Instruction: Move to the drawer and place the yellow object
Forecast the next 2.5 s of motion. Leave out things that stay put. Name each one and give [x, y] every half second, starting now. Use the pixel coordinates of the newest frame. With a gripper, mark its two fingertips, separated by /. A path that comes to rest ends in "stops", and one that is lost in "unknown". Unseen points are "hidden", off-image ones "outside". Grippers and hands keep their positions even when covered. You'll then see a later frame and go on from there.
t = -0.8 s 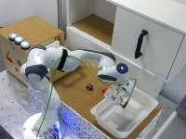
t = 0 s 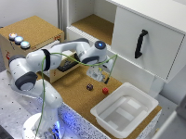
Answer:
yellow die: [100, 70] hidden hidden [59, 50] [56, 53] [55, 55]
gripper: [102, 69]/[98, 67] [88, 58]/[84, 57] [74, 48]/[70, 48] [62, 47]/[58, 47] [58, 51]/[55, 53] [56, 52]/[53, 54]

